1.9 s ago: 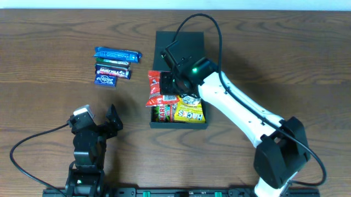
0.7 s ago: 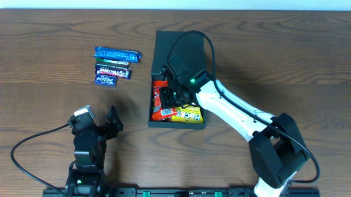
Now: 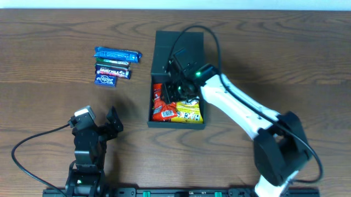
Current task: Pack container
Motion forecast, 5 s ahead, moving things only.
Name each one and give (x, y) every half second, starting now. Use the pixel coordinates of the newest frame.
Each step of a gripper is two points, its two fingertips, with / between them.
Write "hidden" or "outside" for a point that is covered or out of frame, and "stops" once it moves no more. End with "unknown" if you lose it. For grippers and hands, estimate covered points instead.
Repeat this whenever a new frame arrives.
robot's left gripper: (89, 116)/(113, 108) (89, 116)/(113, 108) (89, 116)/(113, 108) (89, 116)/(113, 108) (84, 105)/(111, 101) (87, 51)/(115, 48) (115, 38)/(136, 29) (125, 39)/(143, 27) (109, 47)/(122, 25) (112, 61)/(123, 41) (113, 56)/(123, 36)
robot's right gripper: (163, 97)/(172, 95) (168, 104)/(168, 104) (172, 110)/(172, 110) (176, 94)/(176, 94) (205, 46)/(212, 45) (220, 38)/(243, 37) (231, 32)/(257, 33) stops

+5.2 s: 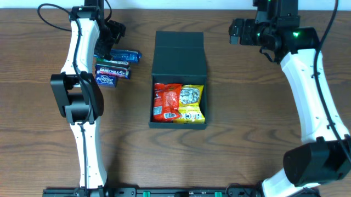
blue Oreo pack: (117, 54) (117, 54) (117, 54) (118, 54) (118, 55) (136, 53) (154, 51) (173, 50) (170, 35) (132, 20) (122, 27)
robot's left gripper: (112, 56)/(123, 36) (115, 61)/(124, 44) (117, 61)/(124, 47) (119, 61)/(125, 51) (120, 60)/(124, 52) (115, 49)/(120, 41) (124, 49)/(130, 41) (172, 53)/(179, 44) (168, 38)/(177, 30) (118, 21)/(124, 10) (105, 10)/outside
robot's right gripper: (230, 30)/(258, 31) (230, 30)/(258, 31) (230, 30)/(258, 31) (230, 30)/(258, 31) (230, 30)/(258, 31) (230, 30)/(258, 31) (252, 27)/(280, 32) (298, 37)/(329, 47) (318, 37)/(348, 51) stops

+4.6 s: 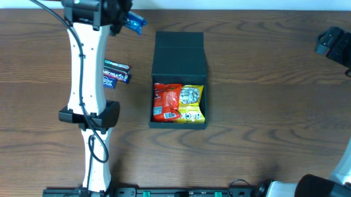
blue Oreo pack: (123, 16) (122, 29) (121, 42) (167, 62) (179, 65) (183, 71) (181, 79) (180, 83) stops
robot's left gripper: (112, 21)/(118, 9) (106, 2)/outside (102, 39)/(109, 29) (165, 67)/(170, 57) (177, 72)/(178, 61) (184, 77)/(186, 67) (182, 85)/(184, 75) (180, 92)/(182, 83) (181, 95)/(185, 80) (181, 91)/(185, 79) (155, 50)/(156, 49)
robot's right gripper: (318, 36)/(347, 51) (316, 40)/(345, 55) (319, 45)/(349, 61) stops

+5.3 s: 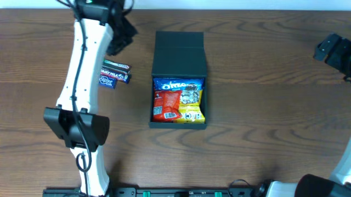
green and black candy bar: (114, 65) (114, 65) (114, 65) (114, 65) (114, 65) (114, 65) (114, 65) (114, 64) (114, 64) (115, 61) (116, 57)
robot's left gripper: (120, 46)/(122, 44) (110, 43)/(111, 41) (120, 58)/(121, 54) (113, 66)/(116, 55) (110, 63)/(115, 51) (114, 68)/(118, 57) (114, 68)/(119, 56) (114, 69)/(119, 58) (114, 69)/(120, 58) (117, 67)/(120, 61) (115, 62)/(118, 58)

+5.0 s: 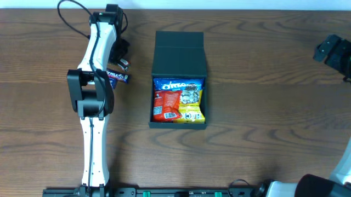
green and black candy bar: (116, 57) (119, 41) (153, 54) (168, 82) (175, 93) (187, 99) (196, 104) (195, 106) stops
robot's left gripper: (115, 62)/(118, 58) (112, 38)/(117, 35) (163, 63)/(169, 63) (159, 86)/(166, 86) (171, 92)/(176, 92) (187, 101)/(193, 102) (194, 107)/(201, 107) (192, 112)/(204, 113) (192, 111)/(202, 112) (152, 72)/(169, 68) (106, 57)/(117, 44)

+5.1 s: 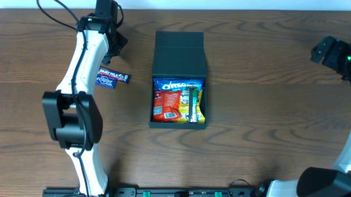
Dairy Milk chocolate bar: (113, 74) (113, 74) (113, 74) (113, 74) (112, 69) (110, 57) (122, 51) (133, 56) (154, 77) (170, 91) (175, 96)
robot's left gripper: (107, 58)/(118, 46) (109, 70)/(118, 57) (106, 73)/(115, 60) (108, 76)/(116, 64) (112, 77)/(117, 69) (112, 70)/(116, 66) (114, 43)/(118, 40) (138, 55)/(144, 53) (145, 78)/(151, 77) (169, 87)/(174, 87) (172, 95)/(177, 95)
robot's right gripper: (312, 50)/(341, 64) (292, 63)/(319, 70) (252, 89)/(268, 72) (252, 88)/(267, 70) (252, 87)/(267, 69) (252, 84)/(268, 65) (256, 74)/(274, 56) (269, 69)/(290, 56) stops

